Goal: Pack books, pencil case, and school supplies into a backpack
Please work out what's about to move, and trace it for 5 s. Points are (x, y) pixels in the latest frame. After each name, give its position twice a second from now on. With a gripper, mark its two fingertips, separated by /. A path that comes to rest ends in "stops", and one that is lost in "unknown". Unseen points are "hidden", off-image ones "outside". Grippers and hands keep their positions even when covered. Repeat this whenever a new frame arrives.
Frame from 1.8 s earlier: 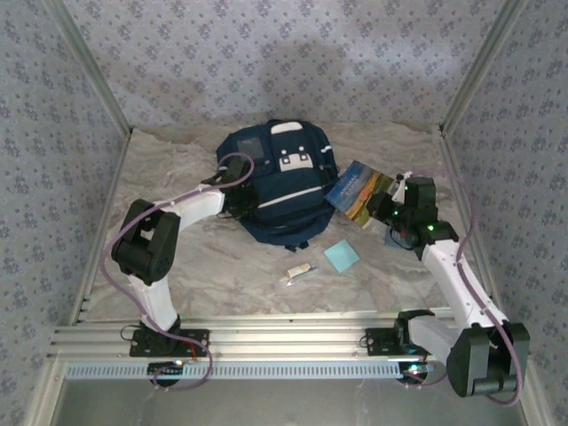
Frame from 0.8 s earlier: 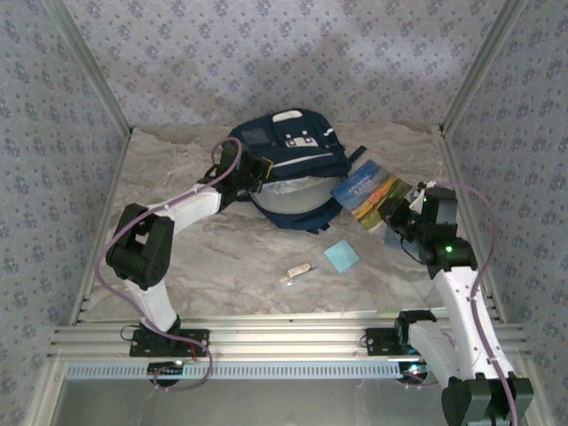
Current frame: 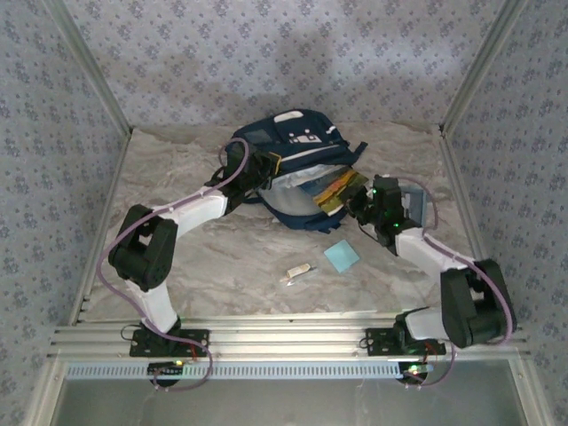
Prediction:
navy blue backpack: (292, 168) (292, 168) (283, 166) (288, 167) (290, 168) (290, 168) (288, 168) (284, 169) (252, 171) (244, 171) (246, 171)
book with landscape cover: (331, 185) (305, 169) (296, 166) (311, 172) (304, 169) (291, 163) (287, 162) (283, 163) hidden hidden hidden
left gripper: (280, 161)/(280, 163) (280, 160)/(279, 162) (277, 154)/(276, 156) (274, 154)/(273, 157) (275, 155)/(274, 158) (277, 157)/(276, 159) (270, 158)/(269, 160) (261, 160)/(261, 162) (224, 158)/(215, 177) (207, 161)/(189, 189) (210, 159)/(190, 184)
right gripper: (342, 194)/(343, 197) (317, 181)/(318, 184) (309, 178)/(310, 181) (321, 185)/(321, 188) (314, 184)/(316, 187) (302, 180)/(304, 184) (309, 176)/(317, 192) (335, 179)/(338, 187) (342, 186)/(343, 191) (316, 176)/(316, 182) (297, 168)/(297, 175)

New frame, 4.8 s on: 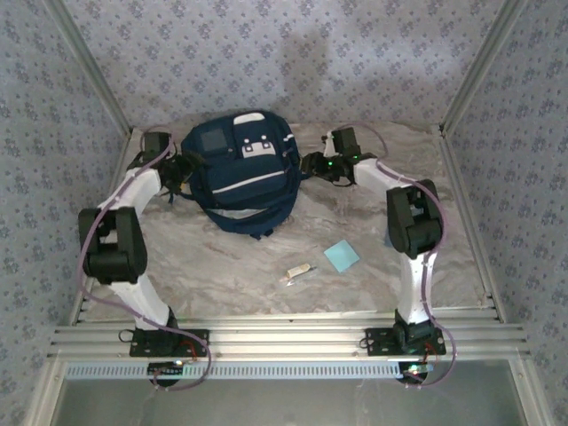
navy blue backpack: (244, 171) (248, 171) (252, 170) (259, 175) (261, 175) (262, 174) (263, 174) (263, 173) (260, 173) (256, 172) (253, 171)
left gripper: (204, 162)/(184, 189) (220, 155)/(200, 176) (235, 147)/(216, 162) (248, 145)/(221, 161) (243, 185)/(213, 202) (242, 193)/(218, 209) (241, 201)/(223, 216) (237, 194)/(229, 203) (235, 178)/(233, 180) (235, 164)/(233, 167) (235, 146)/(234, 148)
right gripper: (302, 161)/(302, 168) (289, 179)/(289, 185) (276, 197)/(277, 203) (290, 185)/(293, 193) (313, 193)/(316, 199) (314, 194)/(317, 200) (315, 195)/(317, 200) (313, 201)/(316, 206) (305, 207)/(308, 212) (295, 206)/(298, 210) (299, 196)/(302, 202)

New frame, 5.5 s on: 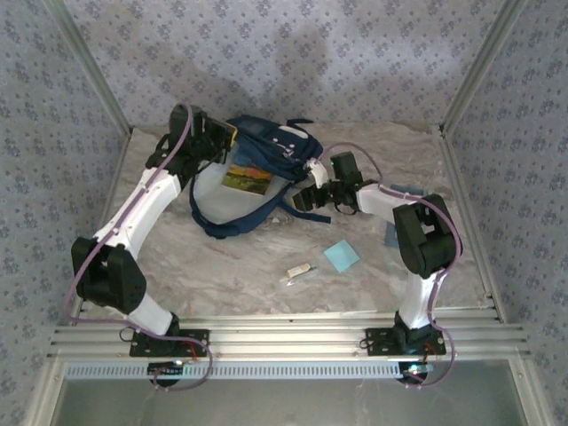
navy blue backpack: (250, 173) (250, 174) (250, 174) (252, 176) (254, 179) (256, 181) (262, 181) stops
left gripper: (236, 131)/(235, 134) (237, 130)/(236, 133) (238, 131)/(237, 134) (242, 143)/(233, 151) (247, 154)/(230, 168) (251, 166)/(226, 185) (289, 186)/(268, 190) (302, 198)/(284, 193) (294, 195)/(278, 190) (290, 199)/(278, 198) (292, 213)/(285, 218)
right gripper: (294, 200)/(296, 207) (285, 185)/(288, 193) (291, 185)/(292, 190) (291, 196)/(292, 200) (290, 206)/(292, 210) (290, 216)/(292, 220) (302, 216)/(303, 220) (304, 220)/(305, 224) (294, 228)/(295, 232) (288, 229)/(291, 234) (288, 225)/(293, 231)

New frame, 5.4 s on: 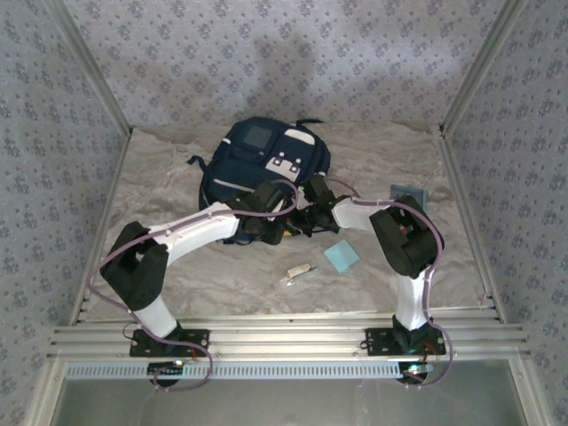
navy blue backpack: (264, 177) (264, 174) (264, 173) (264, 171) (263, 170) (261, 169) (256, 169) stops
left gripper: (294, 225)/(290, 234) (298, 225)/(296, 231) (292, 224)/(290, 228) (282, 223)/(281, 226) (285, 219)/(284, 222) (297, 215)/(295, 217) (303, 216)/(301, 220) (302, 216)/(300, 220) (293, 214)/(291, 217) (289, 214)/(287, 217) (286, 216)/(284, 219)
right gripper: (288, 222)/(295, 229) (296, 220)/(302, 228) (299, 209)/(309, 220) (300, 196)/(317, 209) (303, 193)/(316, 203) (306, 196)/(310, 200) (305, 197)/(306, 199) (302, 198)/(303, 200) (300, 199)/(302, 201) (300, 199)/(302, 201) (304, 196)/(306, 200)

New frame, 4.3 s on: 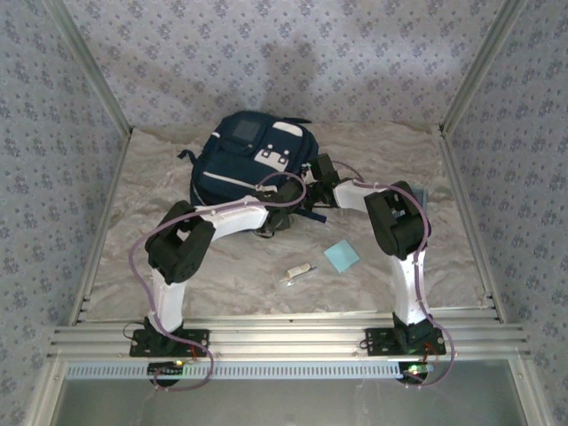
navy blue backpack: (251, 169) (252, 169) (265, 170) (280, 171) (290, 171) (292, 168) (299, 167) (307, 169) (310, 172) stops
left gripper: (289, 214)/(288, 217) (289, 215)/(287, 218) (277, 217)/(276, 220) (273, 216)/(273, 221) (312, 203)/(317, 217) (310, 194)/(316, 208) (296, 196)/(301, 207) (271, 195)/(274, 206) (259, 189)/(260, 199) (277, 195)/(275, 206) (307, 211)/(300, 225)
right gripper: (300, 199)/(302, 201) (301, 198)/(302, 201) (312, 189)/(315, 197) (324, 185)/(329, 200) (329, 211)/(334, 233) (322, 208)/(333, 224) (332, 205)/(344, 220) (348, 202)/(359, 215) (356, 204)/(366, 216) (353, 203)/(364, 214) (347, 198)/(359, 210)

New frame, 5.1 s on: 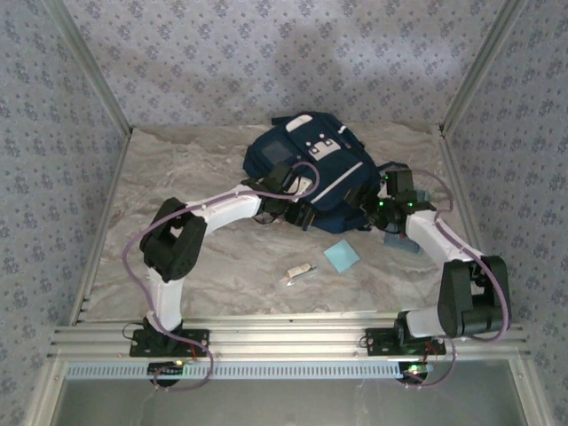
left gripper: (313, 214)/(305, 229) (312, 217)/(307, 227) (312, 220)/(309, 224) (304, 216)/(303, 219) (290, 207)/(289, 210) (274, 196)/(273, 200) (237, 178)/(236, 181) (274, 197)/(272, 206) (274, 190)/(266, 199) (272, 185)/(265, 192) (269, 181)/(264, 186)
right gripper: (346, 197)/(358, 209) (347, 197)/(357, 210) (347, 198)/(357, 211) (346, 200)/(354, 210) (345, 204)/(348, 209) (343, 205)/(345, 209) (356, 204)/(359, 208) (346, 195)/(354, 204) (325, 194)/(332, 203) (317, 199)/(323, 207) (311, 207)/(317, 214)

